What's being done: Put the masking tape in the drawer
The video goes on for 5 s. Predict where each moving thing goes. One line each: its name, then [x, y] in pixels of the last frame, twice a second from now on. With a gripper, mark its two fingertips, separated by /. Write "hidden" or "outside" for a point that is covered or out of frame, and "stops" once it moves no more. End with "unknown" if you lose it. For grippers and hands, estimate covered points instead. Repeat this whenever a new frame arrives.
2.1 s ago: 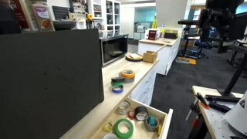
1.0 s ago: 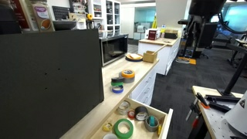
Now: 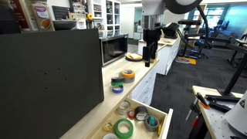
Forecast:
gripper: [152, 59]/[147, 66] [148, 60]/[142, 67] [147, 60]/[141, 67] [143, 61]/[137, 66] [140, 62]/[132, 66] [134, 65]/[126, 69] [130, 66]/[123, 70] [128, 69]/[121, 72] [126, 72]/[120, 75] [125, 73]/[122, 75] [124, 74]/[123, 75]

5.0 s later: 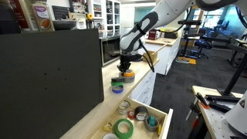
orange masking tape roll: [127, 73] [130, 68] [133, 63] [144, 65] [149, 78] [153, 91] [146, 103] [136, 112] [130, 119] [129, 126] [129, 126]
gripper: [124, 74]/[123, 75] [126, 70]/[124, 71] [129, 65]/[128, 66] [141, 68]/[140, 69] [151, 80]/[150, 81] [152, 96]/[152, 98] [146, 109]/[146, 111] [135, 117]/[135, 120] [128, 124]/[127, 126] [125, 118]/[123, 126] [128, 104]/[125, 114]

